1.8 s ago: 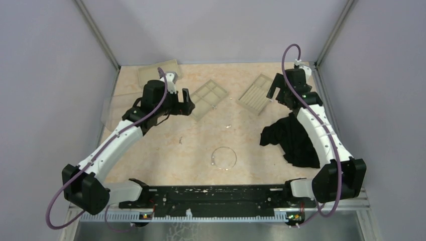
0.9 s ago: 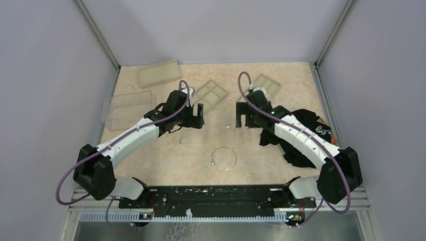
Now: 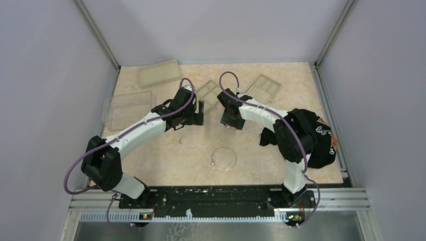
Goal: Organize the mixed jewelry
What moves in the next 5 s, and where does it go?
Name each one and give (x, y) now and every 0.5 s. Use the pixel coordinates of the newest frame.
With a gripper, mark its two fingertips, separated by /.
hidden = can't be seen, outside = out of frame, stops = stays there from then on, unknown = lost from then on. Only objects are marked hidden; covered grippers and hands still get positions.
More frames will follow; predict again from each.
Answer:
beige compartment drawer tray: (207, 99) (207, 99) (207, 99) (207, 99) (207, 99) (211, 109) (214, 116) stops
silver dangling earring: (228, 127) (228, 127) (228, 127) (228, 126) (230, 124) (236, 125) (238, 123) (235, 119) (231, 119) stops
robot's left gripper: (184, 119)/(202, 120) (181, 120)/(199, 121) (181, 120)/(199, 120) (180, 121)/(198, 121) (181, 113)/(195, 109) (188, 117)/(192, 116) (195, 126)/(195, 126) (189, 126)/(190, 126) (182, 122)/(194, 121) (176, 117)/(191, 115) (174, 138)/(184, 138)
robot's right gripper: (227, 124)/(237, 127) (230, 123)/(234, 125) (230, 125)/(233, 127) (229, 125)/(229, 126) (232, 122)/(233, 122) (241, 121)/(241, 121) (240, 114)/(240, 114) (237, 116)/(237, 116) (231, 116)/(232, 116) (229, 110)/(234, 110) (237, 106)/(242, 106)

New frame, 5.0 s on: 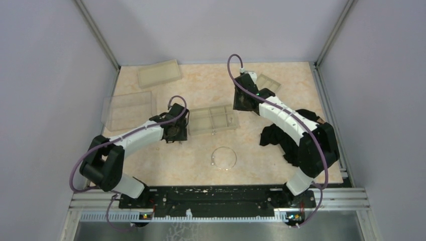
silver dangling earring: (180, 140) (180, 140) (180, 140) (179, 141) (179, 140) (179, 140) (181, 136) (186, 126) (197, 115) (223, 116) (230, 120)
robot's left gripper: (175, 139)/(184, 138) (177, 139)/(181, 139) (179, 138)/(179, 138) (176, 138)/(178, 138) (178, 134)/(183, 134) (179, 135)/(180, 134) (179, 134)/(179, 134) (180, 125)/(180, 125) (202, 107)/(202, 107) (226, 111)/(226, 111) (229, 116)/(235, 117)
robot's right gripper: (237, 106)/(242, 106) (237, 107)/(240, 107) (237, 107)/(240, 108) (237, 107)/(240, 108) (237, 108)/(239, 108) (237, 109)/(240, 109) (237, 109)/(240, 109) (237, 109)/(240, 109) (246, 104)/(249, 105) (268, 105)/(271, 106) (270, 106)/(272, 107)

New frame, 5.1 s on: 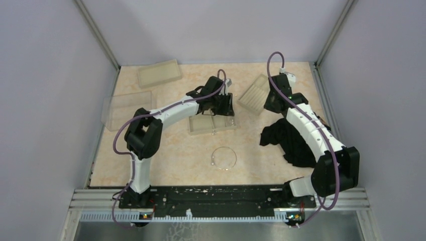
robot's left gripper: (228, 114)/(234, 115) (197, 101)/(204, 100) (183, 109)/(192, 108) (183, 111)/(193, 110) stops
robot's right gripper: (269, 106)/(272, 106) (240, 83)/(244, 83) (231, 92)/(236, 92) (234, 94)/(239, 94) stops

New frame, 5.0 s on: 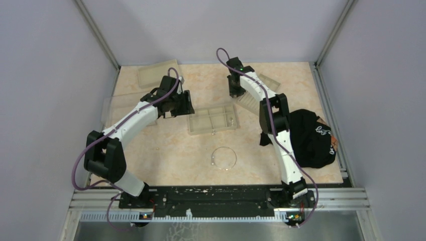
tiny gold earring: (231, 99) (231, 99) (231, 99) (231, 99) (233, 99) (230, 100) (227, 106) (227, 111) stops
robot's left gripper: (185, 113)/(194, 112) (185, 113)/(194, 112) (185, 113)/(194, 112) (184, 114)/(193, 113) (184, 113)/(193, 112) (184, 115)/(193, 114) (182, 118)/(191, 117) (180, 120)/(190, 118) (160, 141)/(170, 137) (153, 151)/(161, 145) (154, 153)/(160, 147)
robot's right gripper: (233, 97)/(237, 97) (231, 96)/(235, 96) (232, 96)/(234, 96) (233, 96)/(234, 96) (235, 99)/(236, 99) (233, 94)/(233, 94) (229, 106)/(229, 106) (227, 106)/(230, 106) (231, 93)/(235, 93) (231, 98)/(235, 98) (230, 99)/(234, 99)

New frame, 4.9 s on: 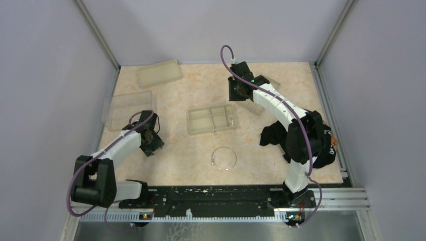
tiny gold earring: (158, 148) (158, 148) (158, 148) (158, 148) (158, 148) (158, 148) (158, 148) (161, 173) (161, 173) (161, 166) (161, 166)
robot's left gripper: (153, 153)/(160, 148) (156, 148)/(160, 145) (160, 144)/(165, 140) (159, 145)/(164, 142) (159, 146)/(163, 144) (160, 148)/(162, 146) (161, 147)/(161, 147) (165, 143)/(165, 143) (191, 121)/(191, 120) (179, 132)/(181, 132) (162, 156)/(170, 153)
robot's right gripper: (230, 99)/(234, 99) (231, 99)/(235, 99) (230, 101)/(234, 101) (229, 101)/(232, 101) (227, 103)/(230, 103) (227, 106)/(230, 105) (229, 107)/(233, 107) (233, 107)/(236, 107) (253, 100)/(256, 101) (251, 106)/(254, 107) (249, 108)/(252, 108)

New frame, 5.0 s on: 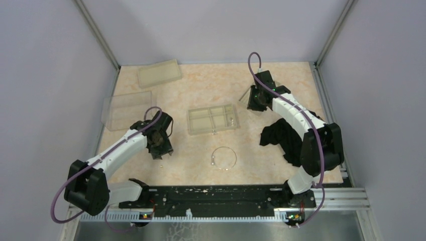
tiny gold earring: (161, 166) (161, 166) (161, 166) (161, 166) (161, 166) (163, 163) (171, 147) (196, 118) (224, 107) (228, 109) (228, 110)
robot's left gripper: (162, 157)/(170, 154) (160, 167)/(167, 162) (159, 168)/(166, 163) (162, 165)/(165, 163) (163, 165)/(165, 163) (164, 164)/(164, 164) (170, 147)/(170, 147) (201, 115)/(202, 115) (226, 106)/(226, 106) (227, 106)/(231, 106) (219, 99)/(225, 99)
robot's right gripper: (249, 108)/(252, 109) (247, 108)/(251, 108) (246, 107)/(250, 107) (245, 107)/(249, 108) (244, 108)/(248, 109) (243, 109)/(246, 109) (244, 108)/(247, 109) (253, 104)/(257, 105) (261, 108)/(265, 109) stops

